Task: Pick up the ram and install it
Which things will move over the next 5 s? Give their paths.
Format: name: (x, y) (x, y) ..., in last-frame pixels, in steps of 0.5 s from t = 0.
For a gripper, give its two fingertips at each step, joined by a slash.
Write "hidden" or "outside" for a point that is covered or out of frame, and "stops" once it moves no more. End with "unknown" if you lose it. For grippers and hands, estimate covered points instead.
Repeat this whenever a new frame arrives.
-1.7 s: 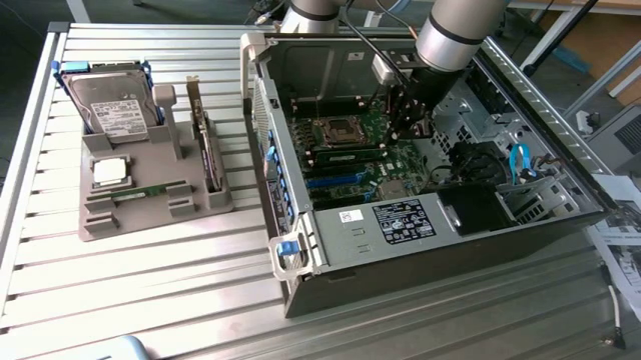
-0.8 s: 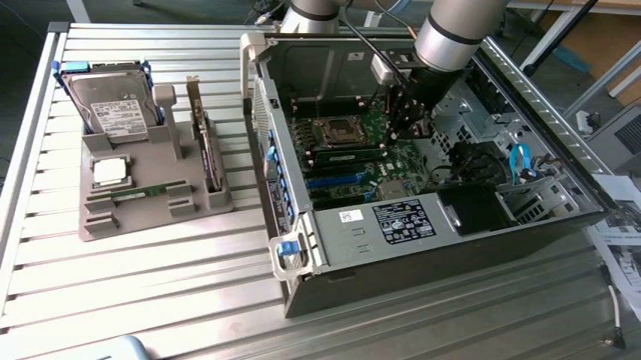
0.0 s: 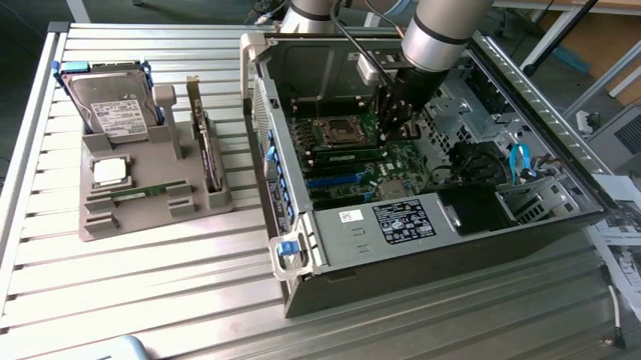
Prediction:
gripper: (373, 193)/(373, 194) (365, 193)/(365, 193) (357, 193)/(357, 193) (349, 193)/(349, 193) (338, 193)/(338, 193) stops

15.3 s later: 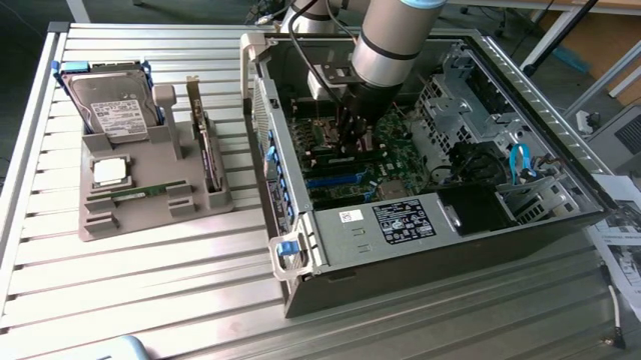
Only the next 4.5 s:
gripper: (333, 203)/(333, 203) (333, 201)/(333, 201) (334, 198)/(334, 198) (334, 195)/(334, 195) (335, 191)/(335, 191) (336, 186)/(336, 187) (337, 181)/(337, 181) (338, 176)/(338, 176) (339, 172)/(339, 172) (340, 168)/(340, 168)

